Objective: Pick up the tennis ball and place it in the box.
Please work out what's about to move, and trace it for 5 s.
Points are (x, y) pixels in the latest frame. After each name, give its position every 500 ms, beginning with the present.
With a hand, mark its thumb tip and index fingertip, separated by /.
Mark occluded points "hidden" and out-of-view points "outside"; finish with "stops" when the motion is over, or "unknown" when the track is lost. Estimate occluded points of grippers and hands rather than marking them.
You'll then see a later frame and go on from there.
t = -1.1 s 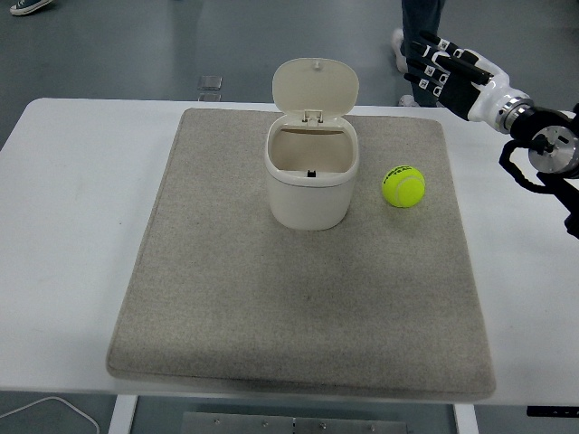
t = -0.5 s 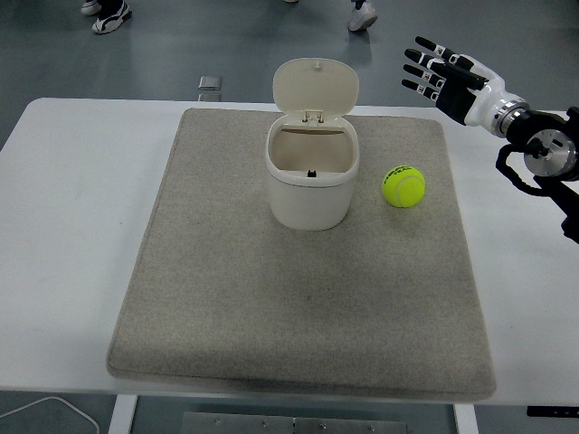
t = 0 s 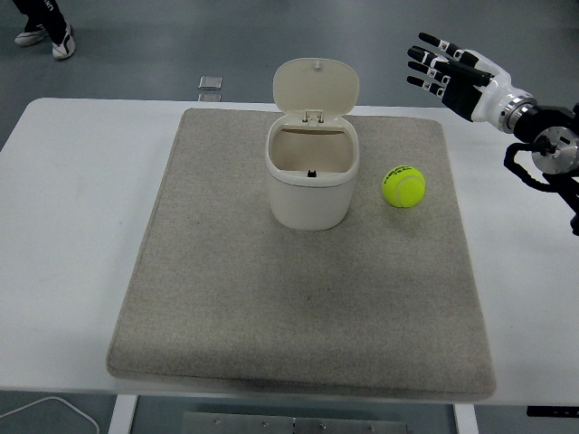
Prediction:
black and white robot hand: (435, 64)/(419, 35) (427, 71)/(412, 38) (422, 79)/(408, 42) (389, 111)/(388, 69) (402, 152)/(396, 101) (419, 187)/(403, 133) (410, 201)/(393, 147) (398, 205)/(381, 155) (394, 205)/(378, 164) (394, 203)/(379, 172) (394, 201)/(381, 173)

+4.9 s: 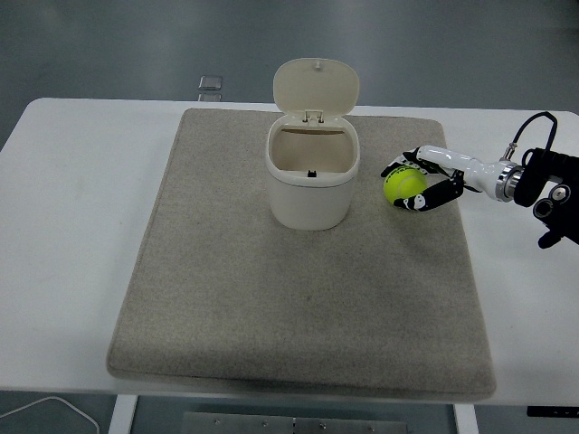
yellow tennis ball: (405, 187) (409, 180) (443, 149) (425, 140) (357, 126) (327, 122) (327, 129) (324, 135) (323, 144) (323, 163) (328, 175)
black and white robot hand: (394, 203)/(381, 175) (397, 196)/(384, 169) (432, 165)/(417, 137) (417, 157)/(395, 127) (349, 146)/(327, 111) (318, 142)/(296, 107) (317, 148)/(298, 115) (314, 154)/(294, 120) (314, 159)/(291, 115) (323, 167)/(295, 112) (345, 175)/(307, 117)

